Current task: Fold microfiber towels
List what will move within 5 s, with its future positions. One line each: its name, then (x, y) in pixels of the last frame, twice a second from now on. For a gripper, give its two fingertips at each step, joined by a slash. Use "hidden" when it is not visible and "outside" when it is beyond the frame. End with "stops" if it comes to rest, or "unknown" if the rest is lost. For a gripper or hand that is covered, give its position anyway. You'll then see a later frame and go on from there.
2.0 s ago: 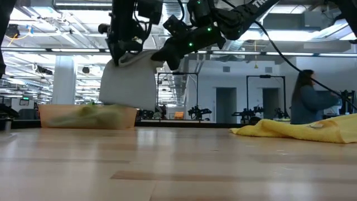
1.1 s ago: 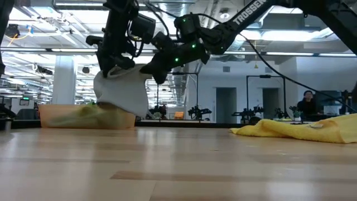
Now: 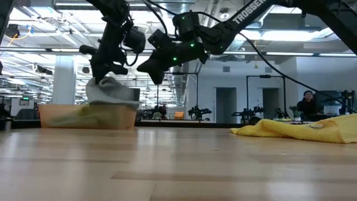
gray microfiber towel: (111, 95) (109, 96) (108, 98) (112, 104) stops
robot's left gripper: (95, 83)/(95, 83) (91, 85)/(91, 85) (89, 83)/(93, 86) (104, 87)/(107, 89) (107, 98)/(110, 99) (114, 102)/(116, 104) (134, 79)/(135, 81) (160, 80)/(160, 79) (157, 88)/(156, 88) stops
robot's right gripper: (136, 69)/(138, 68) (140, 68)/(145, 61) (136, 66)/(141, 59) (143, 65)/(147, 59) (155, 52)/(158, 48) (173, 42)/(176, 39) (226, 41)/(224, 40) (278, 74)/(276, 75) (311, 99)/(318, 98) (323, 117)/(331, 117) (323, 124)/(330, 125)

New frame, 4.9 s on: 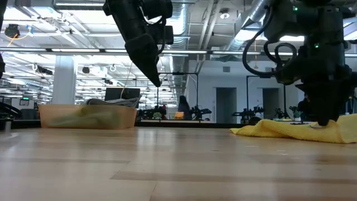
yellow microfiber towel: (308, 130) (308, 130) (300, 123) (294, 107) (293, 100) (296, 97) (298, 96) (298, 97) (298, 98) (288, 102) (263, 105)
robot's left gripper: (159, 87)/(159, 86) (159, 87)/(159, 86) (163, 86)/(163, 86) (199, 66)/(199, 65) (233, 60)/(234, 60) (269, 69)/(269, 70) (271, 61)/(268, 62) (276, 69)/(274, 72) (273, 100)/(272, 104) (261, 105)/(261, 107) (221, 82)/(221, 82)
robot's right gripper: (323, 124)/(331, 125) (325, 124)/(325, 124) (288, 97)/(288, 97) (278, 55)/(278, 55) (275, 42)/(275, 42) (283, 37)/(283, 37) (286, 36)/(286, 36) (284, 38)/(284, 38) (287, 36)/(287, 36) (290, 38)/(290, 38) (273, 48)/(273, 48)

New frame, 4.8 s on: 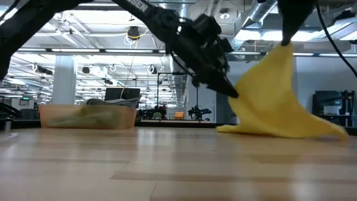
yellow microfiber towel: (273, 106) (249, 104) (225, 102) (212, 104) (215, 110) (214, 119) (213, 127) (213, 130) stops
robot's left gripper: (238, 96)/(238, 96) (202, 57)/(202, 57) (191, 68)/(191, 68) (183, 93)/(183, 93) (177, 109)/(177, 109) (175, 110)/(173, 109) (190, 97)/(187, 99) (182, 123)/(179, 124) (171, 121)/(168, 122) (167, 122)/(166, 122) (168, 122)/(167, 122)
robot's right gripper: (284, 45)/(284, 45) (262, 50)/(262, 50) (254, 55)/(254, 55) (270, 79)/(270, 79) (287, 90)/(286, 90) (296, 93)/(291, 94) (291, 94)/(284, 95) (290, 94)/(284, 95) (293, 95)/(287, 96) stops

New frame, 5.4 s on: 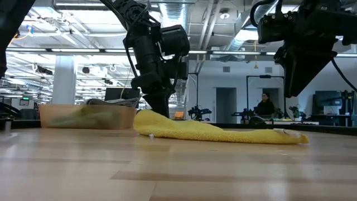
yellow microfiber towel: (210, 131) (210, 131) (210, 131) (206, 129) (202, 127) (200, 127) (200, 130) (201, 131) (200, 130) (196, 128) (191, 126)
robot's left gripper: (167, 122)/(167, 122) (167, 122)/(166, 123) (169, 124)/(167, 124) (169, 135)/(168, 135) (171, 116)/(171, 116) (173, 103)/(173, 103) (164, 113)/(162, 113) (167, 117)/(164, 117) (165, 116)/(165, 116) (166, 109)/(166, 109) (152, 97)/(152, 97)
robot's right gripper: (293, 95)/(287, 96) (293, 95)/(287, 96) (293, 95)/(287, 96) (293, 95)/(287, 96) (294, 95)/(288, 96) (293, 95)/(287, 96) (293, 95)/(287, 96) (293, 95)/(287, 96) (293, 95)/(287, 96) (285, 96)/(281, 96) (271, 94)/(266, 94)

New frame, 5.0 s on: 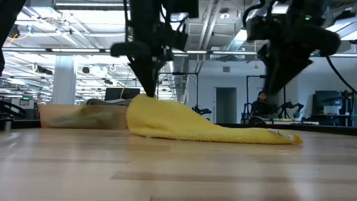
yellow microfiber towel: (191, 126) (185, 127) (186, 128) (196, 116) (206, 104) (212, 93) (200, 88) (188, 83) (197, 78) (282, 99) (284, 100)
robot's left gripper: (152, 97)/(152, 97) (113, 86)/(113, 86) (123, 92)/(123, 92) (172, 49)/(172, 49) (188, 25)/(188, 25) (182, 5)/(182, 5) outside (159, 4)/(159, 4) (158, 27)/(158, 27) (161, 33)/(161, 33) (199, 44)/(199, 44)
robot's right gripper: (271, 94)/(266, 94) (226, 77)/(221, 75) (241, 77)/(231, 75) (213, 41)/(206, 45) (200, 48)/(199, 50) (214, 89)/(211, 87) (244, 103)/(239, 98) (249, 92)/(248, 91) (253, 57)/(253, 57) (259, 51)/(259, 51) (260, 51)/(260, 51)

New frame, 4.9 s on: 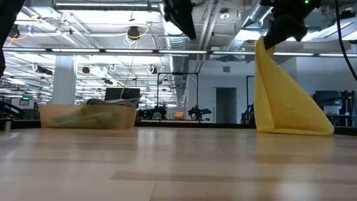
yellow microfiber towel: (284, 100) (279, 99) (271, 98) (268, 98) (268, 98) (268, 97) (267, 97) (242, 88) (223, 87) (230, 89) (244, 89)
robot's left gripper: (194, 39)/(194, 39) (231, 47)/(231, 47) (231, 49)/(235, 48) (250, 56)/(259, 56) (244, 79)/(253, 81) (238, 108)/(244, 111) (235, 109)/(235, 109) (204, 67)/(204, 67) (182, 61)/(182, 61) (174, 75)/(174, 75) (170, 68)/(170, 68)
robot's right gripper: (260, 51)/(260, 51) (259, 50)/(259, 49) (256, 42)/(256, 42) (254, 41)/(254, 41) (254, 41)/(254, 41) (254, 41)/(254, 41) (254, 42)/(254, 42) (252, 45)/(252, 45) (254, 50)/(255, 50) (287, 72)/(287, 72) (334, 62)/(334, 62)

